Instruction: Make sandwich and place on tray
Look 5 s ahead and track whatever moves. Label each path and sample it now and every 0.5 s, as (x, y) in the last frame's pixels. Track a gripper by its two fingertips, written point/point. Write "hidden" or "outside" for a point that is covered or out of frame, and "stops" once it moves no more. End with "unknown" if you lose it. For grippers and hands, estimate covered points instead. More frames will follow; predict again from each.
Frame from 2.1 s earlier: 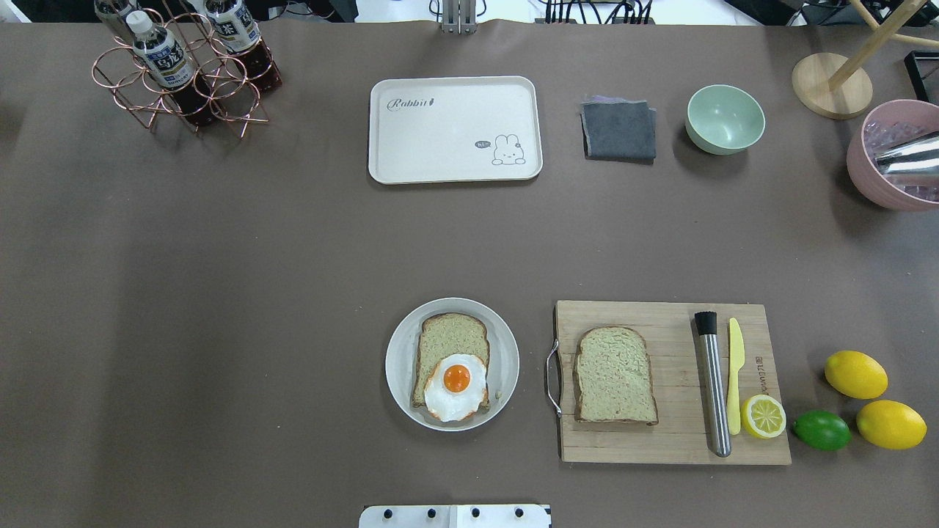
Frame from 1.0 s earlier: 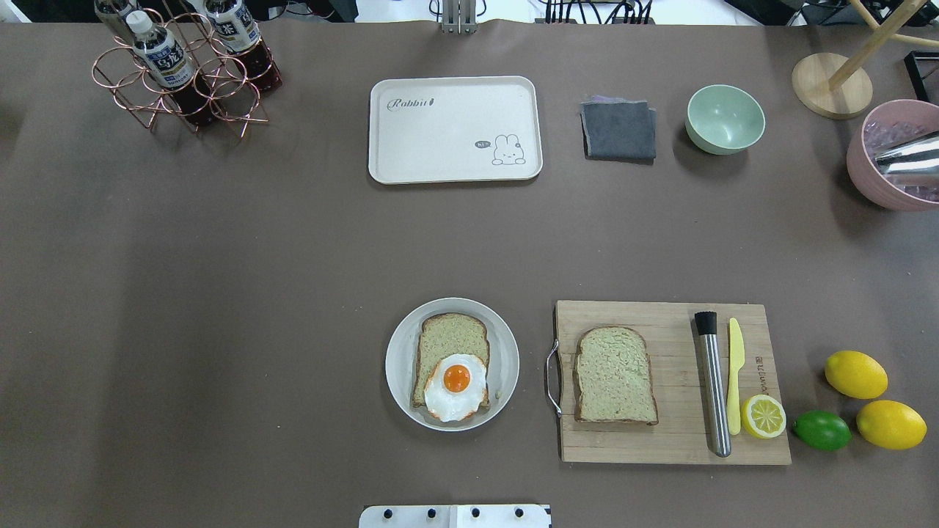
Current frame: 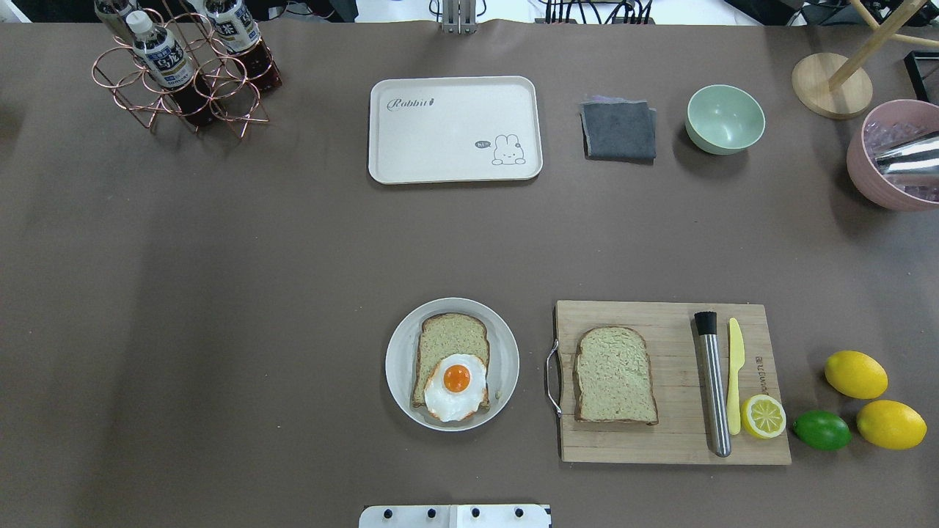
robot's left gripper: outside outside outside outside outside outside outside (13, 102)/(51, 125) (124, 157)/(169, 171) (191, 193)/(238, 204) (202, 199)/(249, 210)
robot's right gripper: outside outside outside outside outside outside outside outside (785, 244)/(833, 244) (679, 305)/(729, 313) (625, 341)/(670, 345)

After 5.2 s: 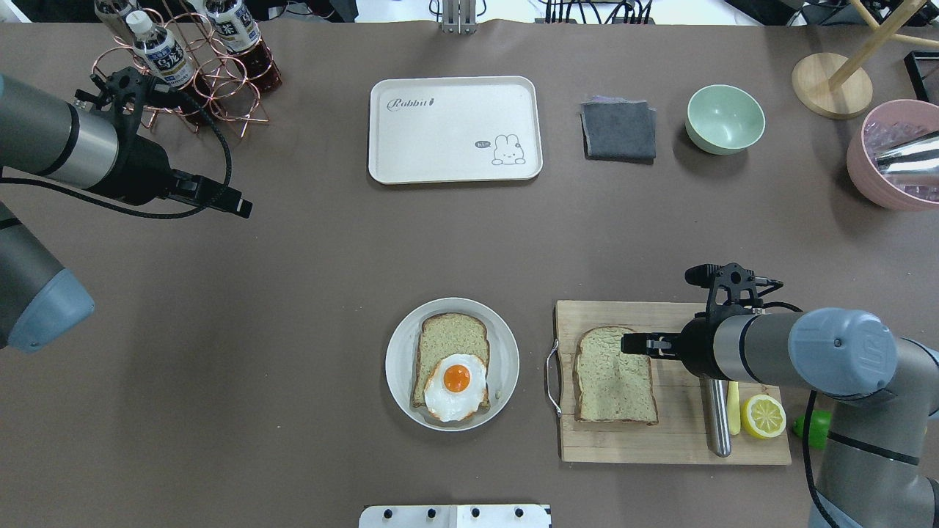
plain bread slice: (615, 375) (615, 375) (614, 372) (610, 359) (568, 344) (490, 350) (454, 369) stops
robot's right gripper: (623, 345)/(664, 348) (630, 358)/(655, 360) (630, 361)/(648, 361) (637, 345)/(643, 345) (601, 320)/(606, 321) (520, 334)/(523, 334) (478, 356)/(481, 356) (481, 356)/(484, 356) (481, 350)/(484, 350) (474, 344)/(480, 344) (467, 323)/(513, 325)

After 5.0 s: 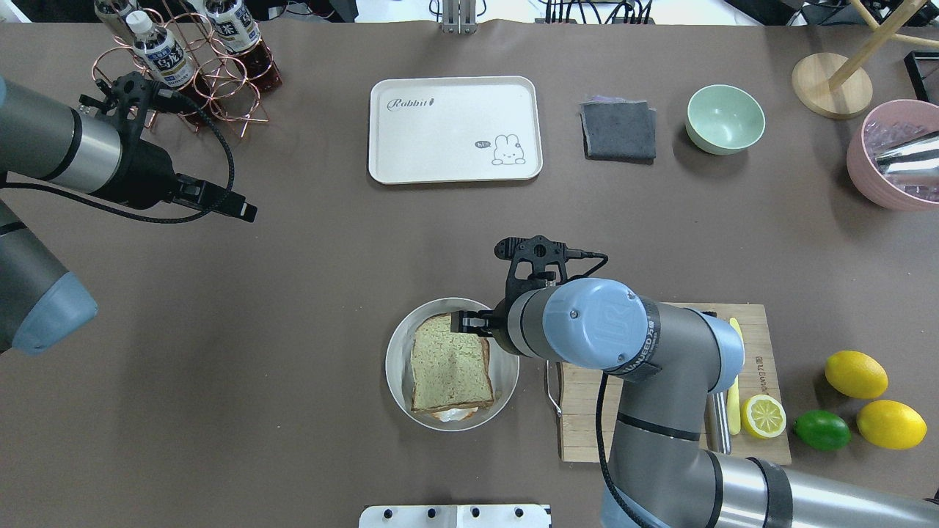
plain bread slice: (450, 364) (450, 364) (450, 364) (450, 364) (450, 364) (450, 364) (450, 364) (450, 364) (452, 364) (453, 351) (445, 310)
round white plate: (452, 364) (452, 364) (452, 364) (452, 364) (452, 364) (452, 364) (452, 364) (452, 364) (454, 364) (454, 351) (447, 310)
bread slice: (452, 362) (452, 362) (452, 362) (452, 362) (452, 362) (452, 362) (452, 362) (452, 362) (454, 362) (454, 350) (447, 311)
fried egg: (455, 387) (455, 387) (455, 387) (455, 387) (455, 387) (455, 387) (455, 387) (455, 387) (457, 387) (457, 375) (450, 334)
robot's left gripper: (208, 203)/(254, 214) (255, 225)/(303, 229) (322, 264)/(373, 265) (359, 300)/(411, 301) (362, 315)/(414, 318) (360, 331)/(409, 334) (375, 340)/(407, 343) (385, 344)/(403, 346) (389, 351)/(406, 353) (398, 350)/(399, 350) (386, 301)/(387, 302)
robot's right gripper: (468, 322)/(514, 325) (543, 251)/(601, 257) (692, 203)/(749, 203) (906, 201)/outside outside outside outside stops

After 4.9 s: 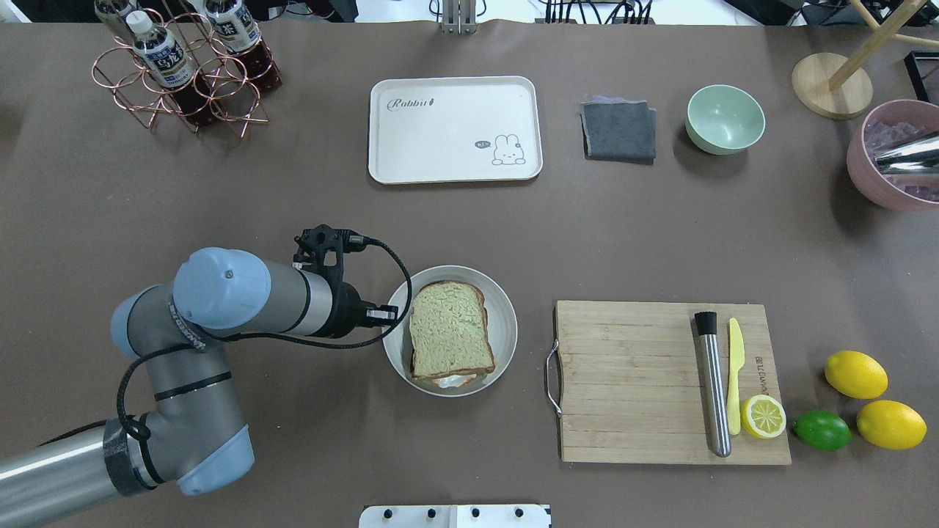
plain bread slice: (449, 331) (443, 249) (452, 166) (458, 127) (459, 116) stops
round white plate: (450, 331) (443, 250) (449, 168) (455, 130) (456, 119) stops
bread slice: (450, 331) (444, 252) (452, 171) (458, 133) (459, 122) stops
fried egg: (453, 355) (447, 273) (456, 189) (461, 149) (463, 137) stops
robot's left gripper: (391, 321)/(392, 321) (385, 246)/(387, 246) (390, 160)/(391, 160) (402, 126)/(403, 126) (403, 113)/(404, 113) (395, 105)/(418, 103) (360, 118)/(407, 113) (299, 173)/(349, 166) (140, 191)/(196, 195) outside outside

